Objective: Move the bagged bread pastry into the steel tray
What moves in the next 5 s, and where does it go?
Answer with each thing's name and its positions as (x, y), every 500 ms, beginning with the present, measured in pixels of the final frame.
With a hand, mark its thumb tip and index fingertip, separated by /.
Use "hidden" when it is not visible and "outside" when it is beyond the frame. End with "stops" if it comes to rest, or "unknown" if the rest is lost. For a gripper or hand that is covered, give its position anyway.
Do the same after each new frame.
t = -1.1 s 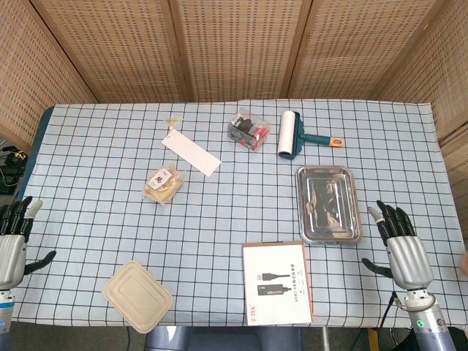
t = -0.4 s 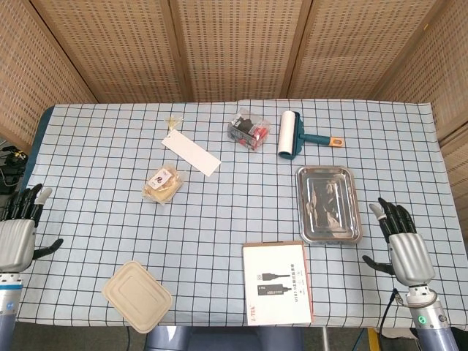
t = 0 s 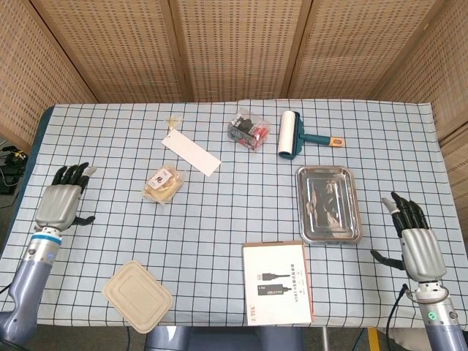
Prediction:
bagged bread pastry: (162, 184) (162, 184) (166, 184) (175, 181) (205, 179) (244, 187) (252, 196) stops
left hand: (94, 218)/(95, 168) (132, 200)/(140, 155) (148, 197)/(160, 159) (162, 193)/(175, 161) (190, 191)/(205, 161) (224, 192)/(243, 156) (192, 196)/(209, 152) (120, 214)/(125, 166) (72, 236)/(65, 186) (69, 236)/(61, 185) (69, 236)/(61, 185)
right hand: (371, 251)/(383, 199) (372, 251)/(384, 198) (369, 252)/(379, 199) (368, 254)/(377, 200) (371, 253)/(382, 199) (377, 251)/(390, 198) (379, 251)/(392, 198) (361, 242)/(370, 191) (318, 222)/(320, 173) (265, 224)/(253, 179) (258, 216)/(253, 181)

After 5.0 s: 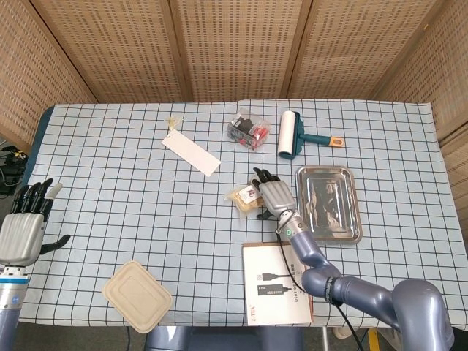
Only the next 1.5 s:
bagged bread pastry: (250, 197) (267, 191) (324, 193) (325, 203)
left hand: (69, 236)/(61, 185) (71, 237)/(62, 186) (75, 240)/(69, 189) (75, 241)/(67, 189)
right hand: (258, 216)/(253, 181) (273, 203)/(270, 174) (329, 206)/(336, 175) (332, 208)/(338, 160)

